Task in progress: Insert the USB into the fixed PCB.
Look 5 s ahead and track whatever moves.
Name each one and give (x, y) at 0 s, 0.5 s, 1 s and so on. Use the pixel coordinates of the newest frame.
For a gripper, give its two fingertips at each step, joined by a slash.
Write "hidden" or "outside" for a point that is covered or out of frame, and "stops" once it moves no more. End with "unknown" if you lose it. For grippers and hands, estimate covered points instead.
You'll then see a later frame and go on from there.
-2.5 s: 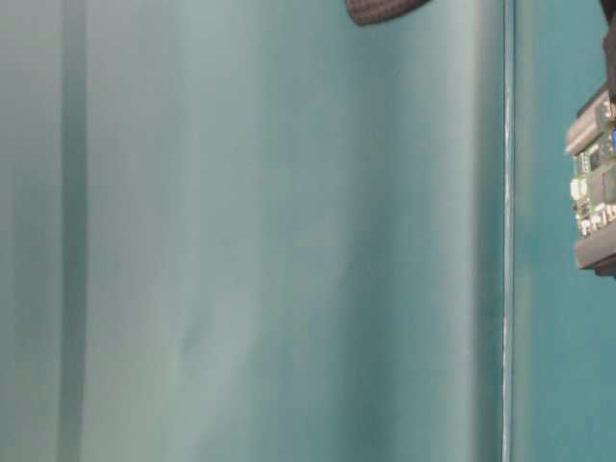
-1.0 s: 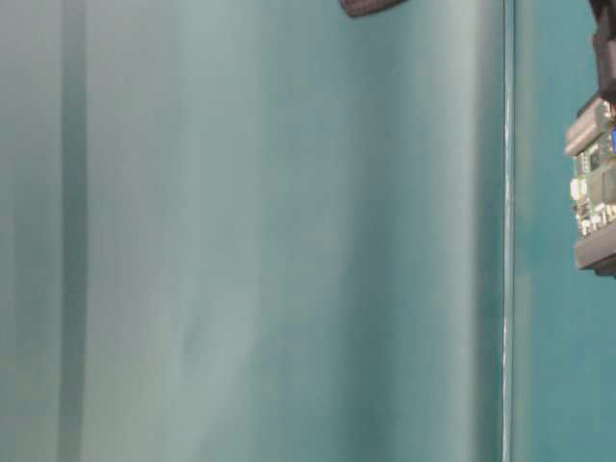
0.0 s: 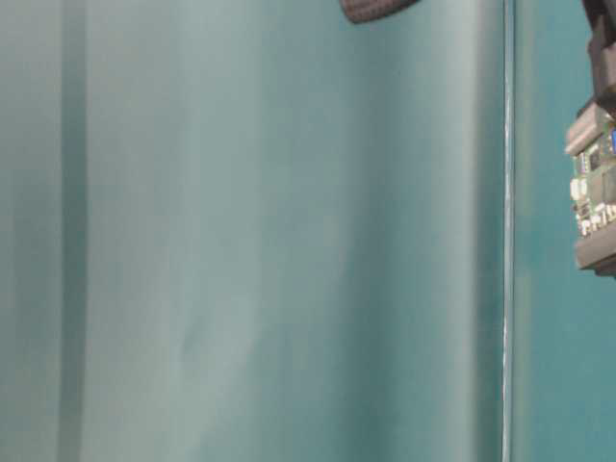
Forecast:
right gripper: outside outside outside outside outside outside outside outside outside (558, 77)/(579, 73) (545, 73)/(572, 71)

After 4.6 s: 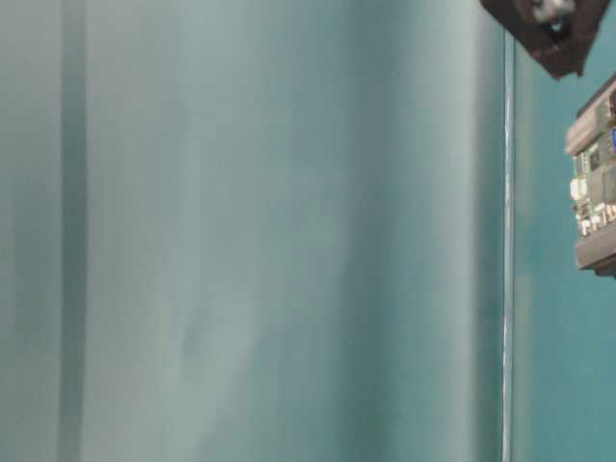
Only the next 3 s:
right gripper: (558, 77)/(579, 73) (542, 72)/(570, 70) (524, 67)/(556, 67) (504, 64)/(531, 63) outside outside outside

